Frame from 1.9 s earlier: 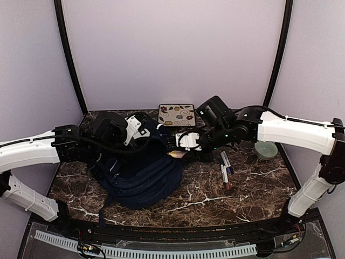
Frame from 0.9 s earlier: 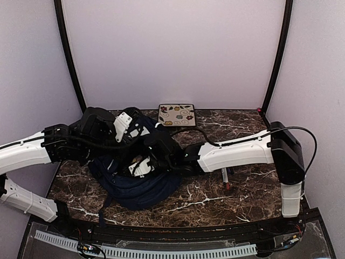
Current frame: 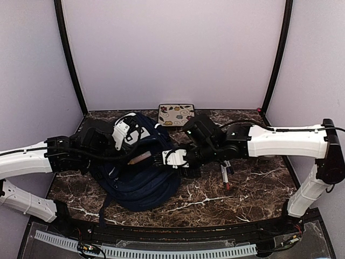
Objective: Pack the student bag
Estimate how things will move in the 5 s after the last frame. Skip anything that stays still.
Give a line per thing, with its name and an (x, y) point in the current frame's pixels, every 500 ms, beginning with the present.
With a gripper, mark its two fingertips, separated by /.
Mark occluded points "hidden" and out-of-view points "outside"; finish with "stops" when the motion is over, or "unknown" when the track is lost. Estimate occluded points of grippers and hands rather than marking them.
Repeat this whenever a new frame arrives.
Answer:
white marker with black cap: (229, 163) (229, 163) (229, 163) (229, 162) (230, 160) (225, 150) (197, 152) (174, 159) (142, 166) (139, 164) (135, 161)
robot's left gripper: (131, 147)/(132, 148) (134, 149)/(134, 149) (135, 150)/(136, 151) (137, 152)/(137, 152) (137, 152)/(138, 152) (137, 152)/(138, 152) (138, 151)/(138, 152) (138, 150)/(138, 150) (136, 147)/(137, 148) (134, 146)/(134, 146) (131, 144)/(132, 144)
robot's right gripper: (170, 176)/(168, 164) (224, 154)/(227, 149) (229, 163)/(232, 159) (229, 162)/(233, 158) (230, 160)/(232, 157) (229, 151)/(230, 150) (194, 153)/(194, 151) (162, 164)/(162, 161) (148, 165)/(147, 162) (143, 163)/(140, 155) (149, 159)/(147, 149)

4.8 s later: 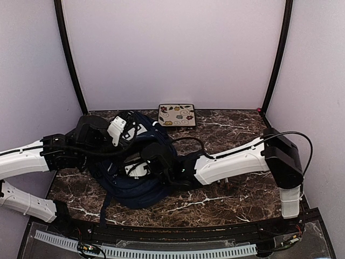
white marker with purple cap: hidden hidden hidden (225, 163) (225, 163) (225, 163) (229, 163) (231, 161) (232, 160) hidden hidden
robot's left gripper: (131, 144)/(132, 144) (135, 150)/(136, 151) (138, 159)/(145, 165) (144, 167)/(146, 168) (139, 155)/(139, 156) (138, 153)/(139, 154) (139, 153)/(140, 154) (140, 153)/(140, 154) (139, 152)/(140, 153) (140, 149)/(141, 150) (140, 146)/(140, 147)
robot's right gripper: (145, 156)/(143, 147) (164, 184)/(162, 173) (194, 178)/(195, 169) (199, 167)/(201, 159) (227, 159)/(231, 154) (226, 159)/(230, 155) (224, 162)/(229, 157) (230, 162)/(233, 158) (229, 158)/(230, 156) (191, 158)/(191, 155) (164, 165)/(162, 162)

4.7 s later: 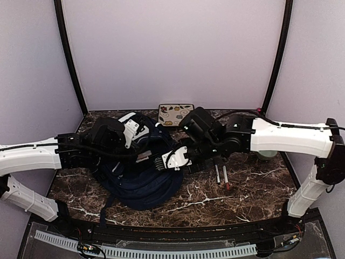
peach highlighter with yellow tip: (142, 156) (140, 158) (136, 156) (134, 154) stops
white marker with black cap: (138, 161) (136, 163) hidden hidden (131, 159) stops
robot's left gripper: (141, 147)/(142, 148) (138, 146)/(139, 147) (137, 146)/(138, 147) (134, 143)/(135, 144) (135, 144)/(136, 144) (136, 146)/(137, 147) stops
robot's right gripper: (176, 163)/(175, 160) (156, 160)/(155, 158) (143, 157)/(142, 155) (143, 158)/(140, 150) (151, 173)/(148, 163) (208, 182)/(207, 175) (227, 175)/(230, 169) (223, 175)/(228, 168) (228, 175)/(233, 167) (231, 169)/(236, 163) (228, 173)/(232, 167)

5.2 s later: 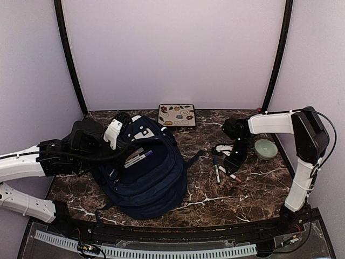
white marker with red cap: (230, 174) (231, 172) (228, 166) (216, 151) hidden hidden hidden (137, 159) stops
robot's right gripper: (228, 174)/(232, 170) (230, 174)/(233, 171) (232, 169)/(234, 167) (207, 150)/(208, 148) (174, 160)/(174, 157) (155, 162)/(154, 159) (143, 161)/(142, 159) (146, 162)/(142, 152) (187, 190)/(184, 179) (220, 169)/(224, 161) (216, 172)/(221, 166)

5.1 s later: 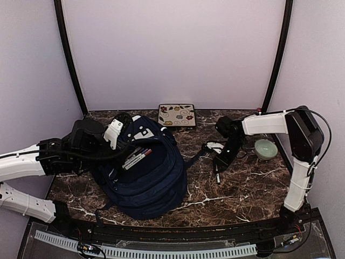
white marker with blue cap: (217, 170) (212, 173) (214, 173) (215, 167) (215, 168) (212, 159) (171, 162) hidden hidden hidden hidden
robot's left gripper: (133, 147)/(134, 148) (133, 147)/(133, 148) (133, 148)/(134, 148) (134, 148)/(134, 149) (134, 148)/(134, 149) (133, 148)/(134, 148) (135, 146)/(136, 147) (137, 145)/(138, 146) (137, 146)/(138, 147) (135, 140)/(146, 147) (111, 149)/(122, 152)
robot's right gripper: (215, 172)/(220, 167) (208, 174)/(211, 168) (216, 175)/(217, 169) (216, 170)/(217, 165) (214, 169)/(216, 165) (212, 159)/(212, 157) (177, 163)/(176, 159) (154, 162)/(153, 159) (148, 161)/(147, 158) (165, 165)/(161, 153) (183, 147)/(182, 134)

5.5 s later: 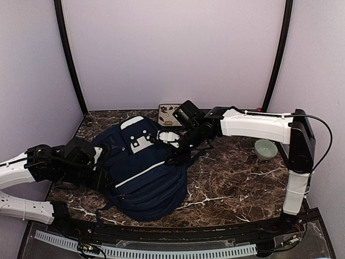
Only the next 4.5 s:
navy blue backpack: (141, 167) (141, 167) (141, 167) (141, 168) (142, 167) (147, 165) (153, 163) stops
robot's left gripper: (104, 180)/(114, 183) (116, 192)/(126, 196) (117, 199)/(128, 206) (122, 201)/(123, 201) (137, 201)/(137, 202) (166, 194)/(169, 195) (160, 176)/(167, 186) (167, 181)/(170, 194) (161, 181)/(162, 193) (164, 186)/(164, 187)
robot's right gripper: (166, 164)/(167, 156) (167, 166)/(169, 159) (167, 167)/(169, 160) (167, 168)/(169, 161) (167, 168)/(169, 161) (170, 164)/(173, 157) (193, 155)/(195, 147) (201, 159)/(204, 150) (201, 163)/(203, 154) (199, 170)/(202, 162)

